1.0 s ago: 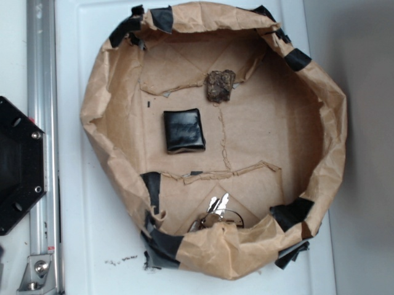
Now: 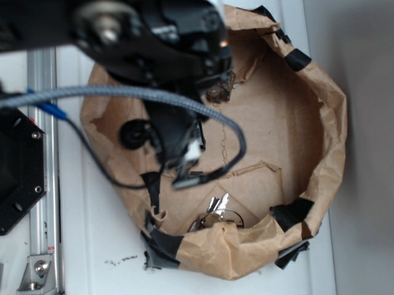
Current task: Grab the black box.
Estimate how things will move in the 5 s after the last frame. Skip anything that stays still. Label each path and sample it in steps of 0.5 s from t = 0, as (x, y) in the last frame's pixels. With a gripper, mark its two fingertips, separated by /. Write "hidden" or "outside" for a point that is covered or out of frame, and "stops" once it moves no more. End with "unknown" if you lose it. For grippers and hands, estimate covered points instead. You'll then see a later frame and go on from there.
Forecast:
black box: (184, 131) (184, 131) hidden hidden (184, 131) (184, 124) (183, 112) (182, 107) (183, 105) (183, 105) hidden
black robot gripper: (178, 155)/(172, 68) (186, 156)/(181, 74) (190, 157)/(185, 77) (184, 160)/(183, 87) (179, 163)/(181, 98) (177, 153)/(178, 95) (176, 133)/(176, 83) (177, 129)/(175, 85) (175, 134)/(175, 79) (178, 141)/(174, 74) (181, 144)/(175, 74)

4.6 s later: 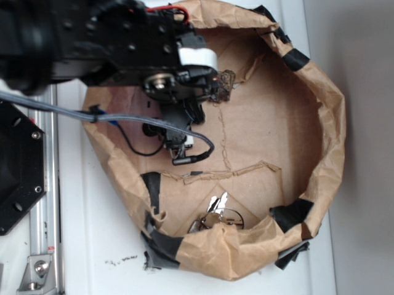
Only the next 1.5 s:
black robot gripper: (179, 143)/(174, 73) (181, 144)/(176, 74) (183, 146)/(177, 76) (188, 167)/(186, 93)

